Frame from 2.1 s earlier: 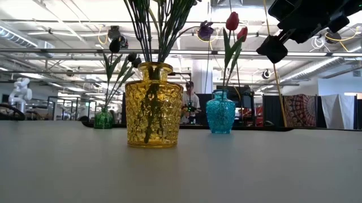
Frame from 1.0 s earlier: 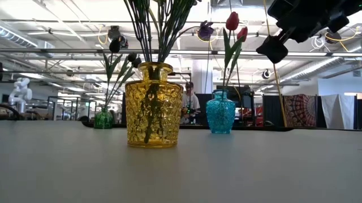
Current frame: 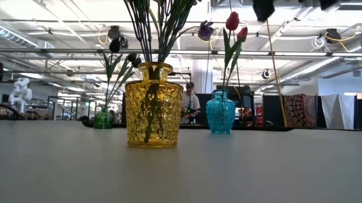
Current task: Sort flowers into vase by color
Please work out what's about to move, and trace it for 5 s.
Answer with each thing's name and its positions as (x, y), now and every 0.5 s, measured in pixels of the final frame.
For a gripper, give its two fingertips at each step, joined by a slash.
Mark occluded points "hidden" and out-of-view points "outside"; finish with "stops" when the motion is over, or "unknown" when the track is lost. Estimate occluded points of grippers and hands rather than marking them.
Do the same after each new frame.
robot's left gripper: outside (154, 13)/(154, 13) (166, 20)/(166, 21) (170, 15)/(170, 15) (181, 2)/(180, 3) (180, 3)/(180, 3) (179, 3)/(179, 4) outside/(178, 4) outside outside outside
robot's right gripper: outside outside (228, 14)/(229, 3) (211, 9)/outside (209, 14)/(213, 0) (210, 11)/(212, 4) (213, 8)/(213, 8) (216, 9)/(216, 9) (224, 7)/(224, 7) outside outside

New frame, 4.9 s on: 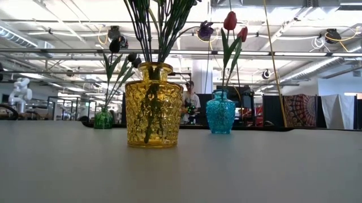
red tulip with green stem: hidden hidden hidden hidden hidden hidden hidden (202, 3) (204, 9) (209, 18) (215, 28)
robot's left gripper: outside outside outside outside outside outside outside outside outside outside (217, 16)/(217, 15)
robot's right gripper: outside outside outside outside outside outside outside outside outside (284, 2)/(281, 7) (275, 27)/(272, 30)

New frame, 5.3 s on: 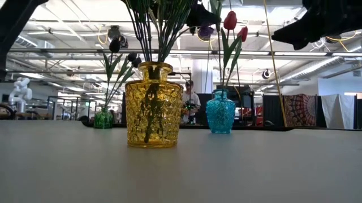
red tulip with green stem: (218, 34) (220, 40) (222, 47) (222, 53) (222, 59) (221, 65) (217, 74) (215, 79) stops
robot's left gripper: (220, 20)/(220, 19) (221, 21)/(221, 21) (224, 30)/(224, 30) (226, 43)/(226, 43) (225, 48)/(225, 48) (223, 52)/(223, 52) (217, 57)/(220, 54) (195, 56)/(197, 52) (165, 31)/(165, 25) (116, 2)/outside (95, 20)/(91, 12)
robot's right gripper: (273, 35)/(271, 38) (273, 43)/(271, 46) (273, 43)/(271, 46) (273, 43)/(271, 47) (274, 44)/(271, 47) (274, 44)/(271, 47) (274, 45)/(271, 48) (274, 45)/(271, 49) (273, 40)/(270, 44) (272, 37)/(270, 43) (272, 36)/(269, 40)

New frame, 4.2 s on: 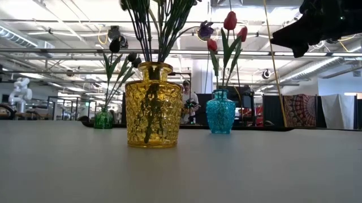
robot's left gripper: (146, 16)/(145, 9) (103, 5)/outside (96, 33)/(93, 26) (97, 53)/(94, 47) (99, 68)/(96, 64) (101, 70)/(98, 65) stops
robot's right gripper: (272, 37)/(270, 42) (272, 37)/(270, 43) (271, 37)/(269, 41) (268, 54)/(265, 57) (269, 69)/(267, 72) (271, 77)/(269, 79) stops

